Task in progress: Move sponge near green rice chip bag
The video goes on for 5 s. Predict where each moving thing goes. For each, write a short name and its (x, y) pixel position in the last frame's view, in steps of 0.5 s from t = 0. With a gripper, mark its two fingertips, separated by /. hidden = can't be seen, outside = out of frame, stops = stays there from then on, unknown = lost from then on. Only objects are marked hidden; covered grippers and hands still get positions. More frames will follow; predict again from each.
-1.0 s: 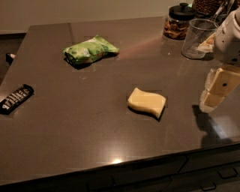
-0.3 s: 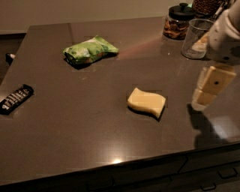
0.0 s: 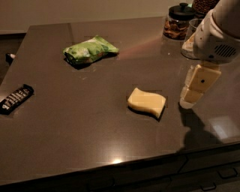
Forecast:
yellow sponge: (147, 102) (147, 102) (147, 102) (147, 102) (147, 102) (147, 102) (143, 95) (134, 84) (121, 71) (108, 65) (101, 63)
robot gripper: (185, 106)/(183, 47) (164, 106)/(166, 52) (149, 110)/(155, 64) (144, 117)/(151, 77) (143, 120)/(150, 84) (144, 116)/(149, 90) (140, 104)/(144, 88) (132, 92)/(136, 78) (119, 78)/(123, 65) (105, 71)/(109, 59) (97, 69)/(102, 57)

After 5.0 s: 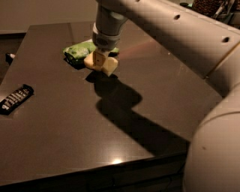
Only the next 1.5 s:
yellow sponge: (101, 63) (100, 63) (100, 62) (99, 69)
robot gripper: (97, 69)/(102, 57) (96, 68)/(101, 57) (96, 68)/(101, 56) (92, 74)/(101, 52)

